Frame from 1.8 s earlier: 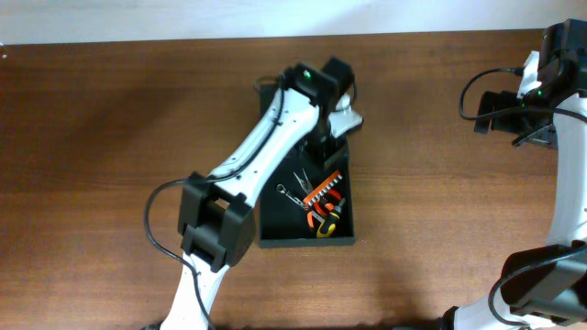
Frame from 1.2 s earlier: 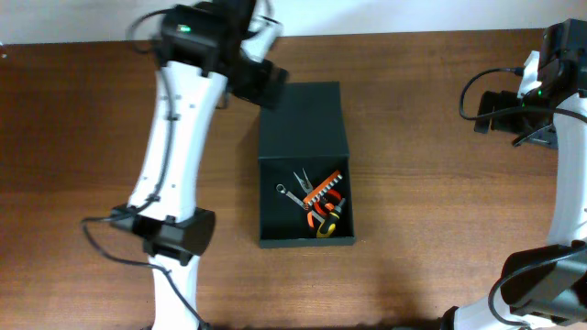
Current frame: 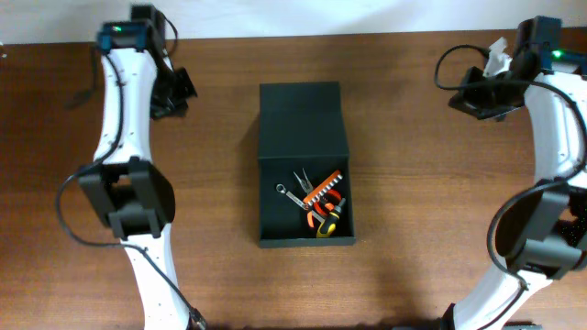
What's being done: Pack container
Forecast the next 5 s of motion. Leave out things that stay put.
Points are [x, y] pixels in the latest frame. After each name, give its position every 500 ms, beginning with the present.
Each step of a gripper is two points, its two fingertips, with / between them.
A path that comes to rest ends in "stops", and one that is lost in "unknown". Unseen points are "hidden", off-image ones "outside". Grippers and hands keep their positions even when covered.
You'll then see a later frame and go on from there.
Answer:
robot's left gripper: [183, 115]/[183, 115] [219, 119]/[219, 119] [228, 130]/[228, 130] [236, 140]/[236, 140] [244, 139]/[244, 139] [247, 140]/[247, 140] [253, 140]/[253, 140] [256, 143]/[256, 143] [257, 144]/[257, 144] [257, 143]/[257, 143] [267, 129]/[267, 129]
robot's right gripper: [449, 103]/[449, 103] [389, 115]/[389, 115] [378, 121]/[378, 121] [367, 124]/[367, 124] [361, 132]/[361, 132] [358, 133]/[358, 133] [350, 139]/[350, 139] [350, 140]/[350, 140] [348, 137]/[348, 137] [337, 141]/[337, 141] [340, 131]/[340, 131]

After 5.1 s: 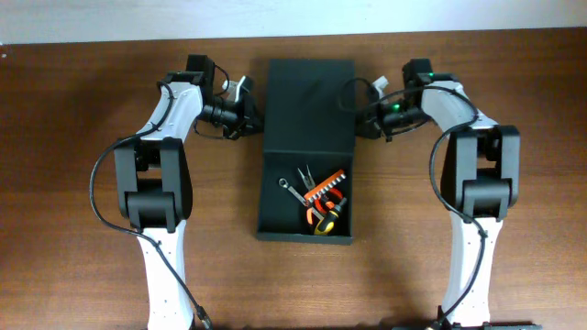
dark green hinged box: [308, 152] [312, 139] [307, 154] [308, 171] [309, 189] [310, 206] stops
robot's left gripper: [270, 127]/[270, 127] [277, 119]/[277, 119] [276, 120]/[276, 120] [275, 132]/[275, 132] [266, 142]/[266, 142] [200, 152]/[200, 152] [141, 170]/[141, 170] [151, 215]/[156, 214] [134, 210]/[189, 197] stops
robot's right gripper: [342, 129]/[342, 129] [350, 113]/[350, 113] [352, 120]/[352, 120] [349, 121]/[349, 121] [372, 129]/[372, 129] [412, 151]/[422, 151] [438, 228]/[450, 227] [440, 248]/[493, 245] [448, 232]/[509, 231] stops

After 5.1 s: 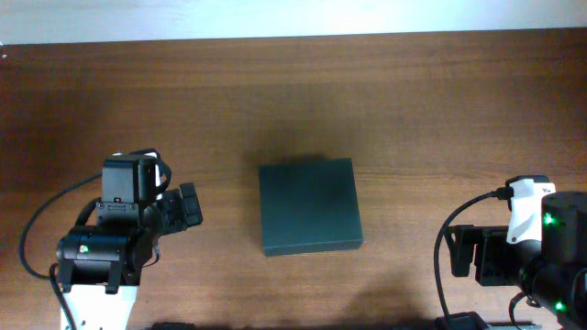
robot's right gripper: [448, 232]/[510, 231] [448, 232]/[510, 231] [464, 247]/[528, 248] [504, 210]/[577, 216] [499, 198]/[571, 193] [478, 198]/[545, 188] [461, 190]/[522, 182] [438, 185]/[491, 180] [436, 186]/[490, 181] [421, 193]/[469, 192] [418, 197]/[465, 197]

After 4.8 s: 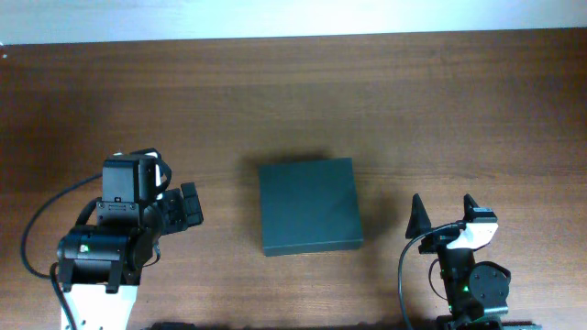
robot's left gripper: [138, 207]/[191, 194] [138, 207]/[191, 194] [138, 207]/[191, 194] [138, 207]/[191, 194] [138, 210]/[191, 197] [142, 179]/[198, 174] [151, 176]/[207, 179] [146, 187]/[203, 190] [147, 190]/[203, 193] [157, 195]/[210, 199] [163, 202]/[213, 206]

